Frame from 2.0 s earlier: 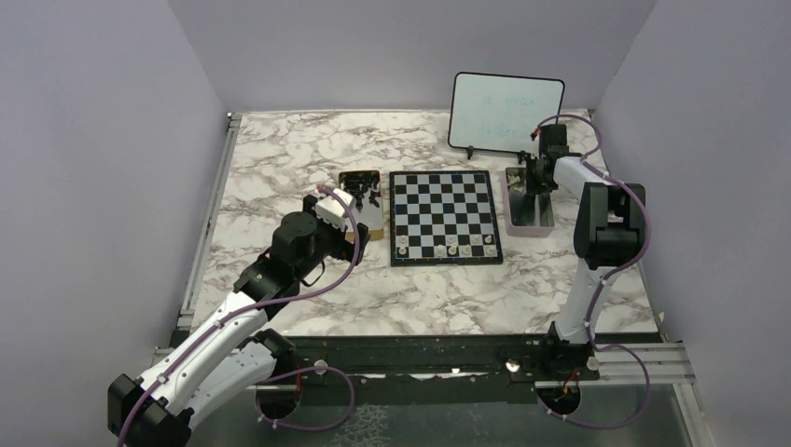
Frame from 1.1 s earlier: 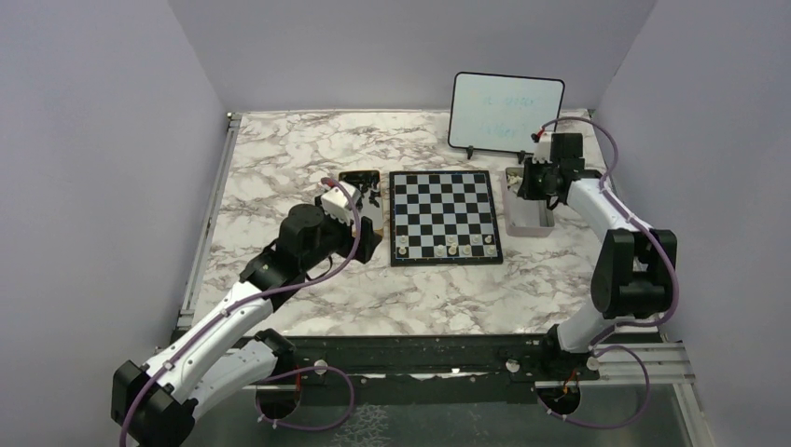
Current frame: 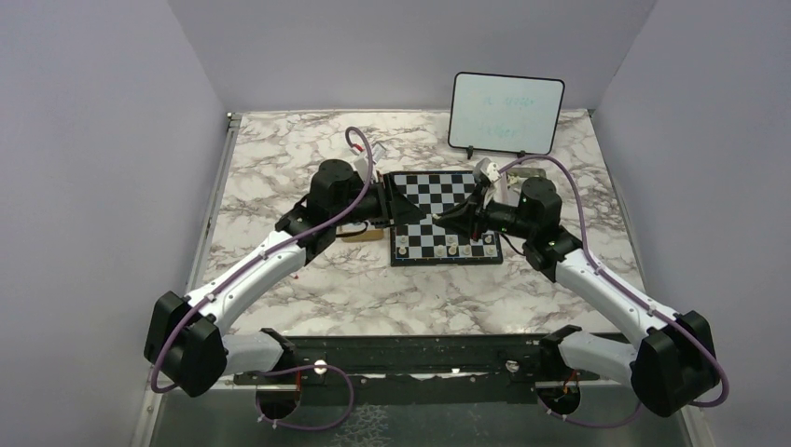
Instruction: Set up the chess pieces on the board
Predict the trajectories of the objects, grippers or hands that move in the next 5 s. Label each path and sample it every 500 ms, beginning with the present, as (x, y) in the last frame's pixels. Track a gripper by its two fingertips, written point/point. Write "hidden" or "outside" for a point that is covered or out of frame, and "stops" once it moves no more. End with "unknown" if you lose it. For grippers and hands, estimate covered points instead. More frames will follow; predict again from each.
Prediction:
robot's left gripper: (419, 214)/(426, 213) (427, 215)/(432, 214) (430, 218)/(433, 217) (430, 221)/(430, 221) (423, 215)/(423, 215) (424, 221)/(424, 221) (417, 233)/(417, 233) stops
robot's right gripper: (436, 221)/(438, 217) (433, 224)/(434, 221) (432, 226)/(434, 222) (431, 229)/(433, 224) (434, 236)/(440, 227) (451, 233)/(461, 224) (465, 234)/(477, 225) stops

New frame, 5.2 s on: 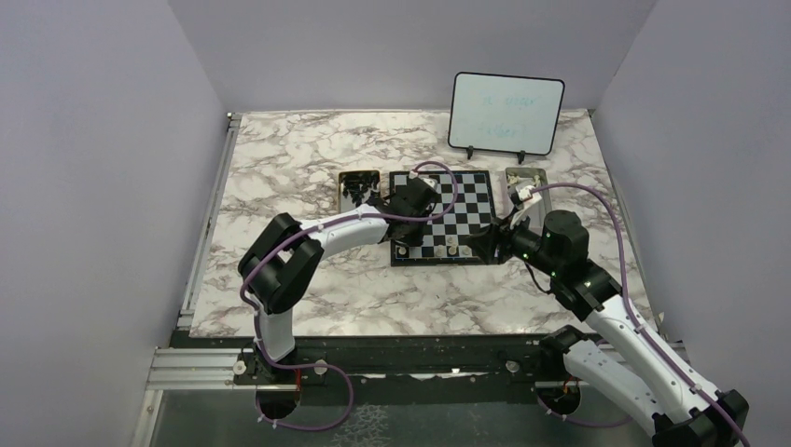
robot's left gripper: (411, 236)/(419, 239) (410, 204)/(423, 206) (372, 191)/(404, 201) (360, 215)/(390, 234) (364, 211)/(391, 235) (366, 212)/(392, 237) (366, 212)/(392, 238) (367, 213)/(393, 239) (367, 213)/(392, 239) (356, 210)/(385, 231) (359, 223)/(385, 238)
robot's right gripper: (465, 238)/(478, 230) (467, 226)/(482, 224) (497, 193)/(512, 195) (537, 182)/(548, 181) (526, 182)/(533, 179) (516, 190)/(524, 184) (514, 195)/(522, 189) (511, 197)/(520, 190) (513, 194)/(518, 190) (516, 194)/(520, 192) (526, 178)/(530, 176)

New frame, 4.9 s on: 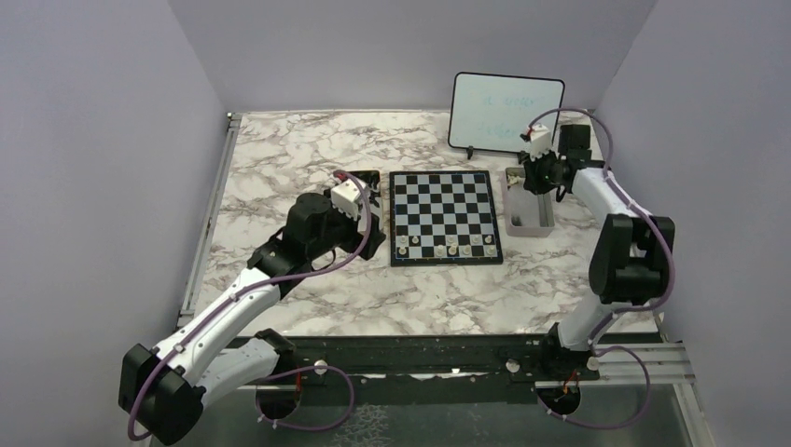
white pawn: (522, 184) (499, 187) (466, 200) (443, 212) (440, 215) (440, 217) (443, 218) (440, 215) hidden hidden hidden
robot's left gripper: (358, 218)/(385, 235) (374, 214)/(398, 224) (405, 216)/(416, 217) (430, 206)/(435, 204) (435, 208)/(440, 206) (439, 213)/(445, 210) (443, 214)/(444, 214) (439, 213)/(440, 213) (421, 210)/(422, 210) (432, 218)/(433, 218) (428, 231)/(429, 232)
robot's right gripper: (525, 186)/(529, 184) (513, 179)/(517, 177) (460, 205)/(462, 202) (445, 217)/(446, 213) (444, 219)/(445, 214) (442, 220)/(444, 216) (442, 221)/(444, 216) (439, 228)/(446, 212) (457, 207)/(474, 201) (494, 200)/(513, 201) (505, 204)/(523, 207)

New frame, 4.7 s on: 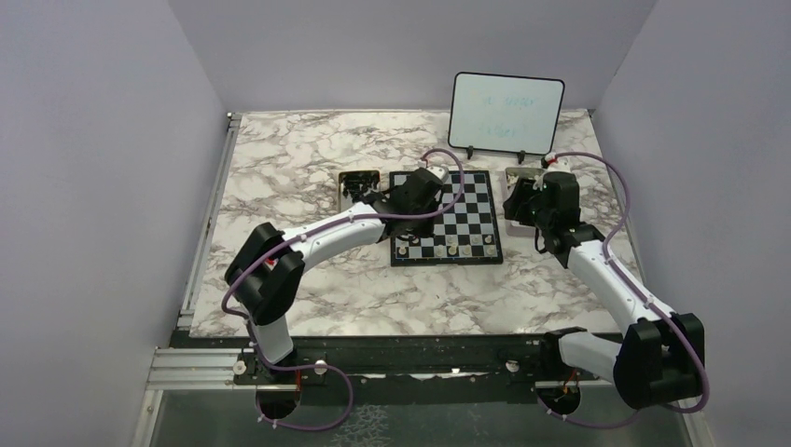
robot's left gripper: (430, 228)/(431, 228) (428, 234)/(429, 234) (426, 238)/(428, 238) (425, 237)/(429, 239) (425, 238)/(429, 240) (426, 234)/(434, 237) (426, 217)/(439, 221) (384, 209)/(404, 218) (362, 223)/(393, 241) stops
robot's right gripper: (505, 204)/(523, 206) (505, 204)/(523, 207) (506, 204)/(523, 207) (506, 204)/(524, 206) (506, 204)/(524, 207) (504, 204)/(522, 207) (500, 205)/(516, 208) (517, 187)/(529, 190) (517, 181)/(525, 185) (507, 180)/(515, 184) (512, 187)/(518, 189)

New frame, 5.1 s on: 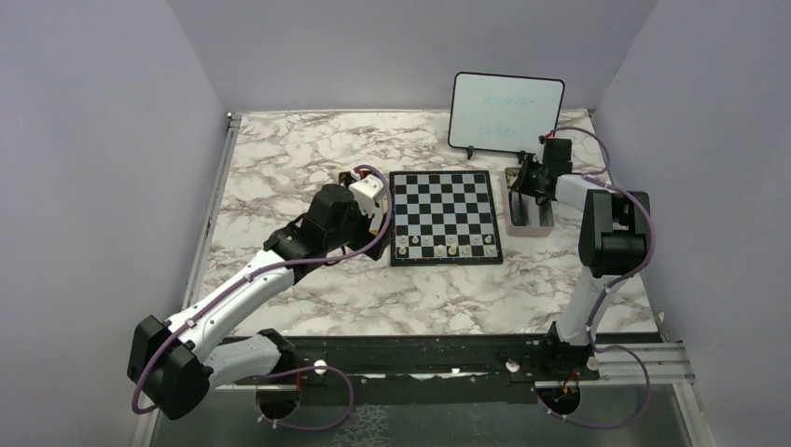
white bishop: (515, 180) (515, 180) (517, 183) (520, 185) (522, 184) (492, 189) (453, 197) (438, 200) (439, 201) (441, 201) hidden
robot's left gripper: (359, 220)/(390, 239) (359, 220)/(389, 239) (359, 220)/(389, 239) (355, 219)/(386, 236) (342, 214)/(376, 227) (372, 202)/(396, 210) (408, 198)/(421, 199) (422, 195)/(432, 194) (429, 202)/(437, 200) stops
robot's right gripper: (513, 188)/(519, 190) (511, 187)/(518, 188) (514, 185)/(516, 186) (520, 187)/(521, 188) (528, 186)/(529, 186) (505, 187)/(506, 188) (449, 202)/(449, 202) (442, 201)/(443, 202) (442, 204)/(442, 204) (442, 204)/(442, 204) (441, 205)/(449, 205)

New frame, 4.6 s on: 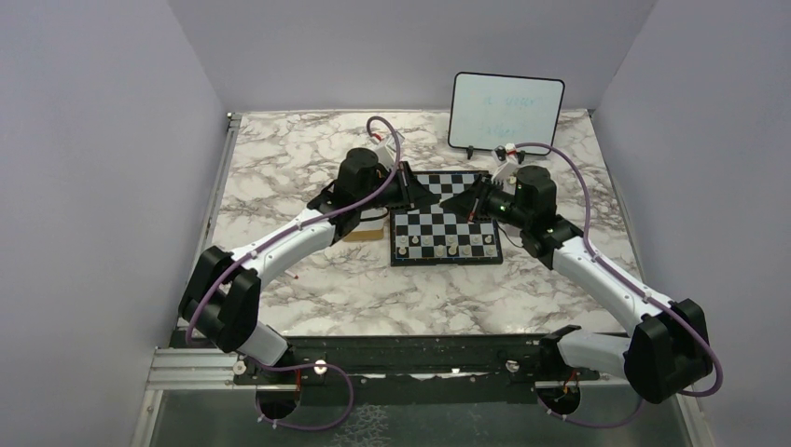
white bishop: (441, 201) hidden hidden hidden hidden (428, 250) stops
robot's left gripper: (436, 198)/(437, 197) (428, 204)/(429, 205) (429, 229)/(431, 229) (421, 247)/(422, 247) (426, 243)/(428, 244) (425, 246)/(427, 247) (425, 249)/(428, 250) (427, 246)/(429, 247) stops
robot's right gripper: (442, 204)/(443, 204) (443, 204)/(453, 204) (454, 212)/(478, 208) (468, 215)/(495, 212) (473, 214)/(501, 211) (477, 212)/(506, 210) stops

